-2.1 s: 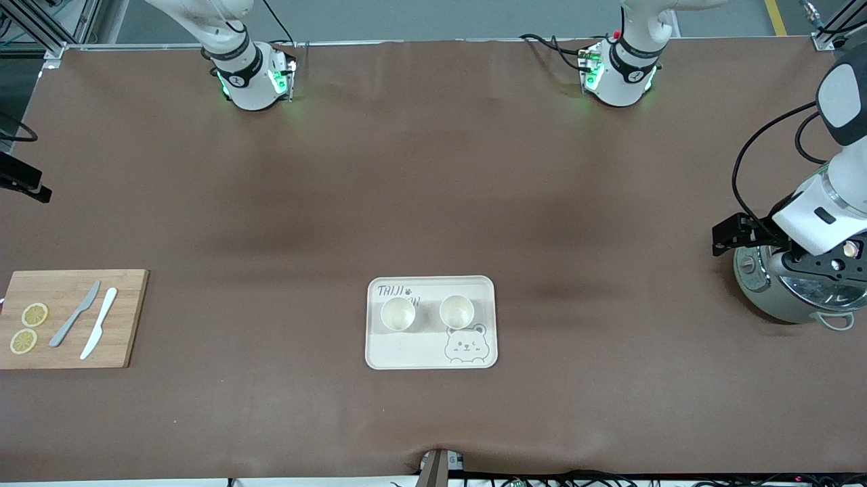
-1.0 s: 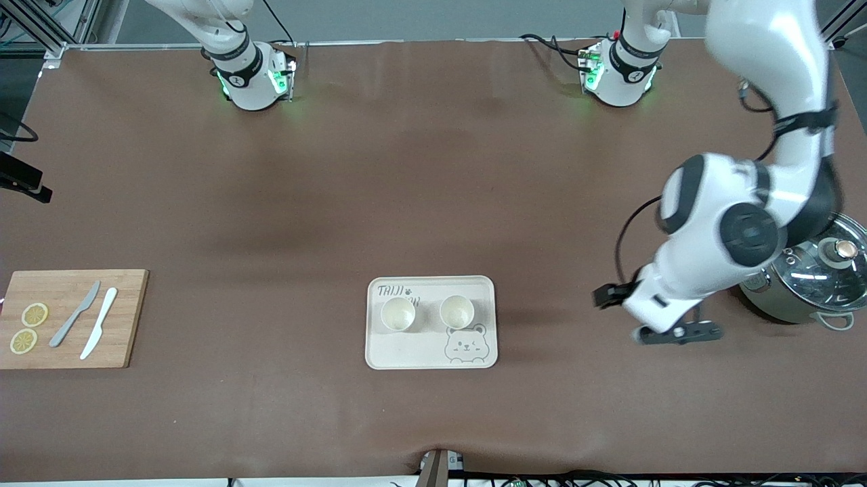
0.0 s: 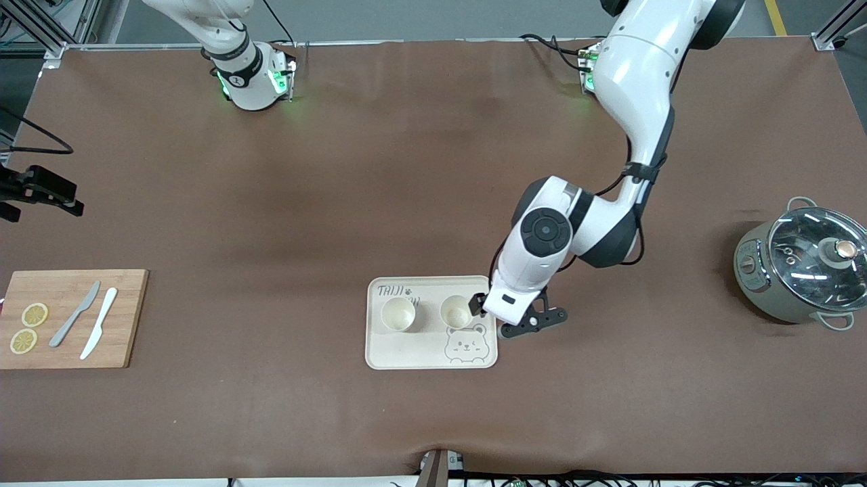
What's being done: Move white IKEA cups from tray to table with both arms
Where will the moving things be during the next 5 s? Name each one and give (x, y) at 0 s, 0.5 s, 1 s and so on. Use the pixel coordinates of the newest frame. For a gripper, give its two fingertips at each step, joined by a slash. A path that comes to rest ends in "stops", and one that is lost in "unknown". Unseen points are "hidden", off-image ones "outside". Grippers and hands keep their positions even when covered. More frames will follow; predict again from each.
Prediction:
white cup: (457, 313) (457, 313) (457, 313) hidden hidden hidden (610, 243) (665, 232) (662, 234) (659, 241) (660, 243)
robot's left gripper: (482, 313)/(520, 302) (468, 311)/(504, 300) (453, 307)/(488, 297) (458, 308)/(484, 300) (471, 306)/(473, 305) (505, 281)/(507, 281) (638, 243)/(640, 243) (679, 240)/(681, 240) (670, 243)/(671, 243) (664, 250)/(670, 252) (656, 248)/(687, 258)
robot's right gripper: (22, 217)/(80, 211) (89, 238)/(143, 239) (208, 273)/(254, 277) (292, 287)/(334, 293) (346, 293)/(385, 299) (345, 303)/(384, 308) (356, 310)/(393, 314) (357, 313)/(394, 316) (358, 315)/(395, 317) (362, 315)/(399, 316) (371, 317)/(392, 318)

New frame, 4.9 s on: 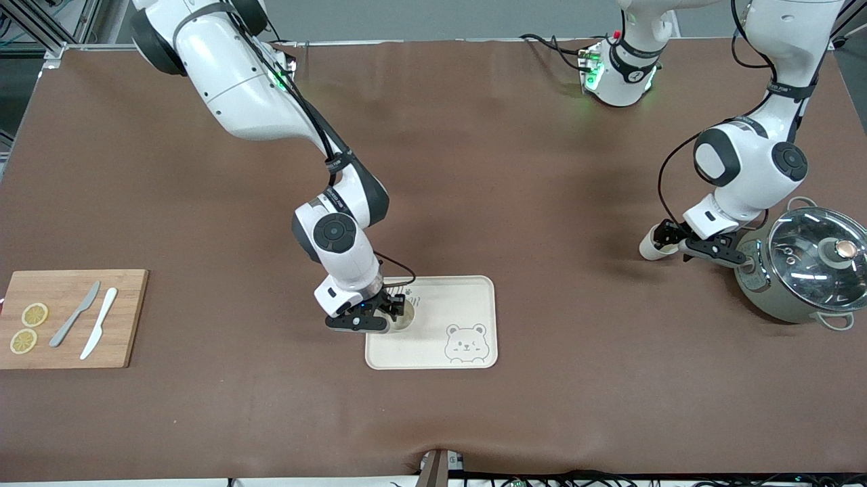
white cup: (397, 314) (395, 314) (385, 306) (374, 297) (282, 271) (234, 276) (194, 286) (181, 296) (201, 306) (214, 308) (217, 310)
robot's left gripper: (657, 250)/(684, 258) (656, 248)/(691, 259) (665, 252)/(700, 264) (684, 285)/(725, 292) (652, 314)/(696, 313) (715, 265)/(770, 266) (730, 255)/(786, 257) (743, 247)/(799, 254) (754, 223)/(812, 230) (724, 210)/(780, 215) (727, 214)/(784, 220)
robot's right gripper: (368, 316)/(394, 318) (381, 318)/(383, 318) (382, 320)/(384, 320) (363, 305)/(365, 305) (268, 273)/(270, 273) (164, 271)/(166, 271) (143, 292)/(144, 291) (165, 306)/(166, 306) (187, 312)/(188, 312) (202, 316)/(203, 315) (205, 319)/(207, 318)

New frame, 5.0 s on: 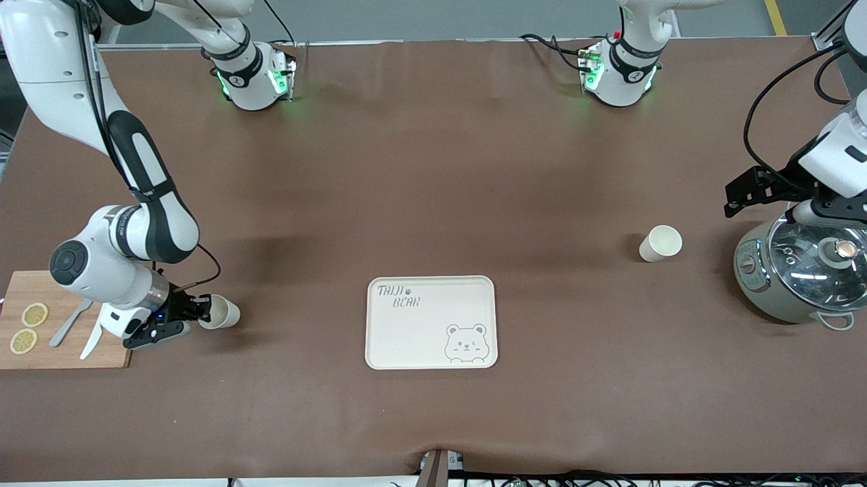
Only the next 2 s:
robot's left gripper: (728, 214)/(785, 220) (703, 221)/(758, 231) (705, 221)/(758, 232) (703, 221)/(757, 232) (718, 212)/(776, 222)
robot's right gripper: (205, 319)/(207, 318) (189, 327)/(210, 320) (139, 325)/(178, 310) (91, 273)/(136, 263) (34, 207)/(90, 201)

